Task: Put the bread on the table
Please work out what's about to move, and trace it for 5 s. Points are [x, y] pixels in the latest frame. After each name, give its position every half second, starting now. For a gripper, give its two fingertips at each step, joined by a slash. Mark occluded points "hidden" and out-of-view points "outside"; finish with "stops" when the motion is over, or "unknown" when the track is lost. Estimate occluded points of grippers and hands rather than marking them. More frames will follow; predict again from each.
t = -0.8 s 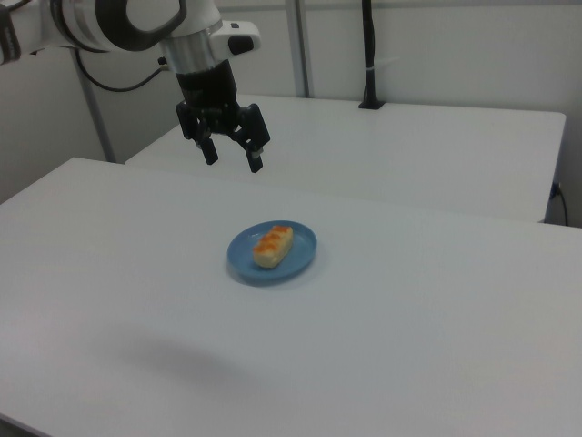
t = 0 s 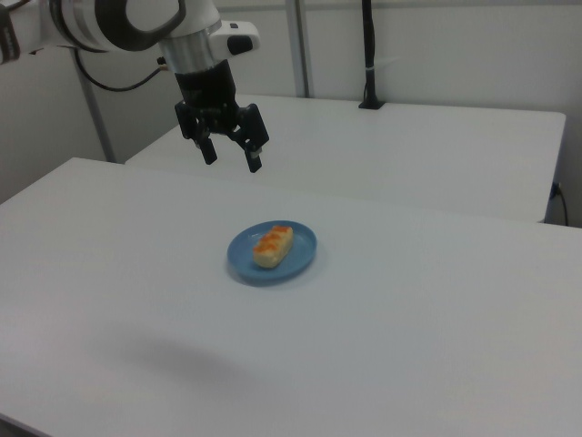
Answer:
toasted bread roll: [273, 247] [273, 247] [273, 247] [273, 247] [273, 247] [273, 246] [273, 243] [273, 239] [267, 236] [240, 231] [217, 265]
gripper: [255, 168]/[214, 162] [255, 171]/[214, 164] [249, 179]/[208, 173] [250, 195]/[209, 188] [264, 213]/[227, 206] [275, 237]/[244, 227] [274, 248]/[243, 238] [270, 255]/[254, 251] [266, 238]/[260, 237] [234, 232]/[230, 232] [176, 278]/[172, 278]

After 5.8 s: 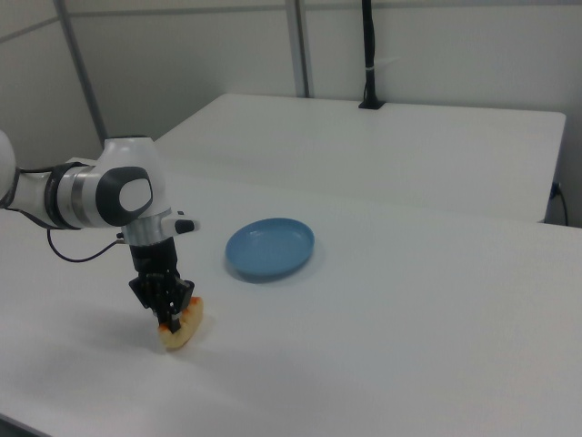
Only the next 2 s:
gripper: [174, 330]/[167, 329] [185, 324]/[154, 319] [206, 234]/[171, 228] [226, 172]/[192, 162] [236, 161]/[195, 156]

